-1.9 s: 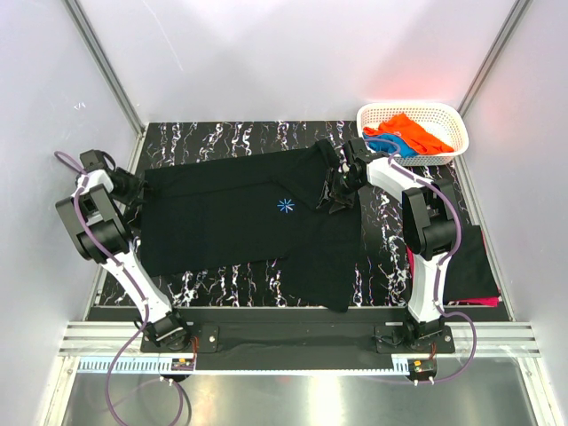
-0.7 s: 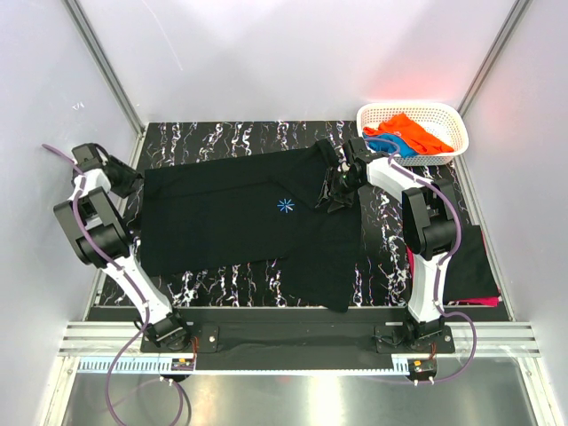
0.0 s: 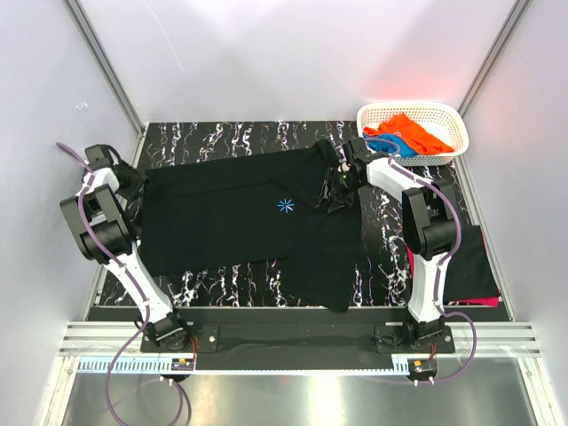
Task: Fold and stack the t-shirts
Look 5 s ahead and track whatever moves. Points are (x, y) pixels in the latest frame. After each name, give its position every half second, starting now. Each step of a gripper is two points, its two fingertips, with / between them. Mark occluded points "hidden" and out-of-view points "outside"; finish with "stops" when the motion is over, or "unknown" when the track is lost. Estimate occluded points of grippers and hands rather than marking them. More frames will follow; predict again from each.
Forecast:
black t-shirt with blue star: (260, 220) (260, 220) (260, 220) (260, 220) (260, 220) (260, 219) (260, 219) (260, 219) (260, 219) (261, 217) (267, 201)
left gripper: (149, 180)/(142, 194) (151, 186)/(144, 196) (156, 190)/(150, 197) (156, 191)/(153, 195) (157, 190)/(154, 192) (157, 189)/(155, 191) (157, 188)/(155, 190) (157, 187)/(155, 190) (157, 187)/(156, 190) (157, 175)/(155, 178) (146, 138)/(144, 141)
right gripper: (315, 207)/(328, 212) (316, 209)/(329, 214) (321, 210)/(336, 216) (327, 209)/(339, 213) (329, 206)/(336, 209) (329, 205)/(332, 206) (328, 204)/(331, 205) (327, 202)/(329, 203) (325, 198)/(327, 199) (332, 156)/(334, 158) (361, 74)/(364, 78)

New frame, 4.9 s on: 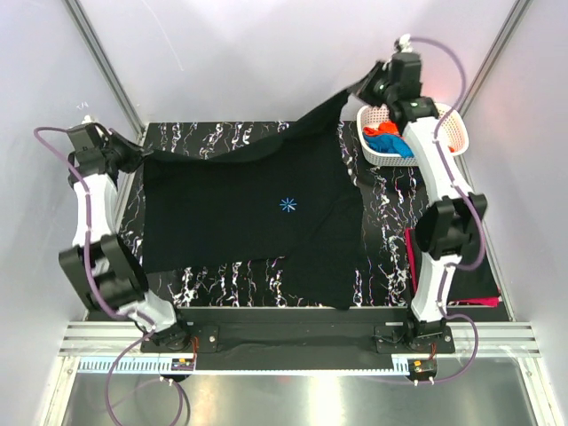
black t-shirt with blue star: (264, 211) (280, 156) (230, 157) (183, 162) (197, 150) (263, 181) (289, 229) (295, 245) (287, 235) (280, 225) (275, 222)
left gripper: (154, 152)/(152, 155) (112, 77)/(110, 82) (5, 64)/(2, 68) outside outside outside (115, 138)/(112, 142) (123, 141)/(120, 145) (137, 147)/(135, 150) (151, 153)/(149, 155) (159, 158)/(157, 161)
right gripper: (347, 88)/(350, 91) (423, 17)/(424, 22) (436, 12)/(436, 17) (398, 12)/(400, 16) (415, 5)/(418, 8) outside (399, 12)/(400, 17) (390, 25)/(391, 30) (372, 50)/(373, 54) (354, 74)/(355, 78) (340, 94)/(342, 97)

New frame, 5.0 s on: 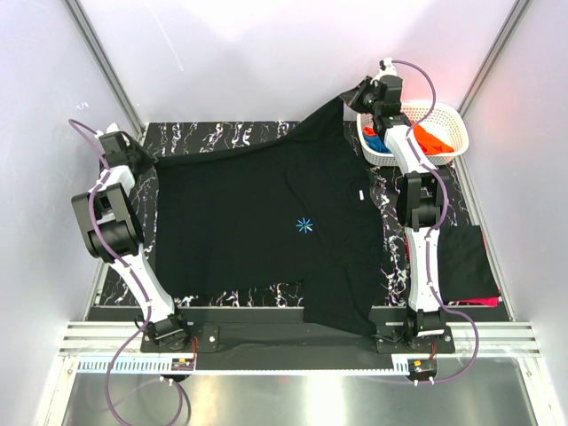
black t-shirt with blue star: (275, 222) (275, 227) (276, 234) (276, 237) (276, 239) (275, 239) (274, 239) (274, 240) (274, 240) (273, 238) (266, 236)
left gripper: (159, 159)/(157, 162) (162, 170)/(161, 173) (166, 190)/(164, 192) (164, 202)/(162, 204) (164, 208)/(162, 210) (164, 213)/(161, 214) (161, 211)/(155, 218) (151, 197)/(142, 206) (172, 195)/(165, 204) (176, 196)/(173, 200) (168, 192)/(166, 195)
right gripper: (339, 95)/(341, 98) (343, 115)/(344, 118) (350, 135)/(351, 138) (355, 148)/(357, 151) (357, 157)/(359, 160) (357, 162)/(359, 165) (357, 173)/(359, 176) (357, 194)/(364, 199) (355, 166)/(367, 173) (340, 172)/(356, 175) (339, 154)/(355, 159)

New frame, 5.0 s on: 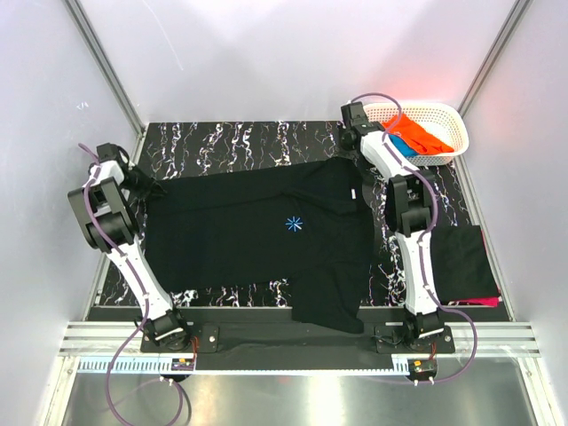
left gripper: (167, 192)/(165, 194) (164, 189)/(161, 193) (195, 186)/(188, 194) (235, 220)/(226, 223) (234, 220)/(226, 223) (233, 222)/(225, 224) (233, 222)/(225, 224) (233, 223)/(225, 226) stops
right gripper: (339, 153)/(355, 157) (337, 153)/(353, 158) (330, 159)/(352, 161) (321, 209)/(349, 203) (317, 202)/(347, 198) (324, 171)/(351, 169) (321, 198)/(348, 192) (319, 199)/(347, 192) (319, 186)/(346, 181) (319, 174)/(345, 171) (316, 177)/(340, 175)

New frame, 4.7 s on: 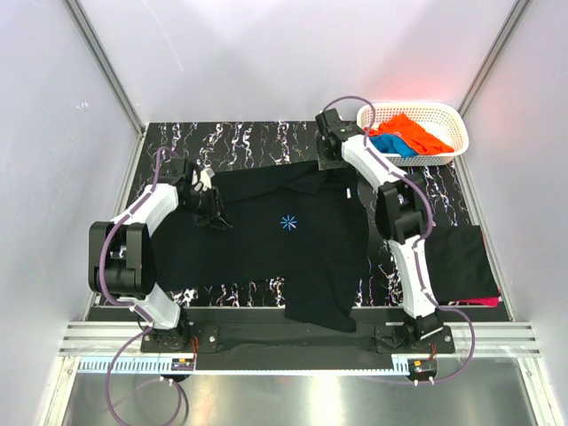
left gripper: (233, 227)/(225, 229) (233, 227)/(225, 229) (233, 227)/(225, 229) (231, 226)/(224, 228) (231, 226)/(224, 228) (231, 227)/(224, 229) (232, 228)/(225, 230) (232, 228)/(225, 230) (242, 224)/(235, 227) (276, 210)/(269, 215) (283, 214)/(276, 218)
right gripper: (319, 170)/(345, 167) (315, 181)/(338, 179) (310, 192)/(330, 192) (308, 191)/(321, 190) (307, 195)/(314, 195) (302, 202)/(306, 203) (293, 207)/(297, 208) (284, 209)/(288, 212) (286, 207)/(292, 213) (334, 205)/(346, 212) (335, 209)/(346, 213)

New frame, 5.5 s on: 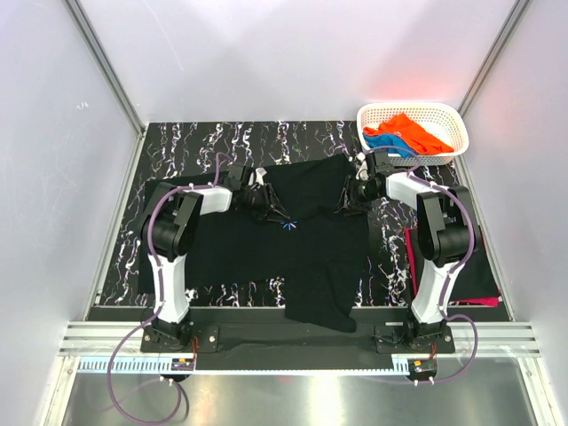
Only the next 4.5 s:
left gripper: (290, 218)/(283, 222) (289, 220)/(284, 221) (287, 221)/(284, 222) (287, 220)/(285, 221) (288, 221)/(285, 221) (286, 220)/(284, 221) (284, 217)/(281, 219) (256, 204)/(249, 208) (195, 196)/(188, 201) (179, 195)/(172, 202)
right gripper: (335, 212)/(345, 215) (333, 212)/(340, 214) (332, 213)/(337, 215) (334, 208)/(337, 209) (331, 208)/(334, 209) (333, 212)/(336, 213) (340, 213)/(343, 214) (352, 176)/(359, 182) (335, 162)/(346, 168) (330, 159)/(343, 162)

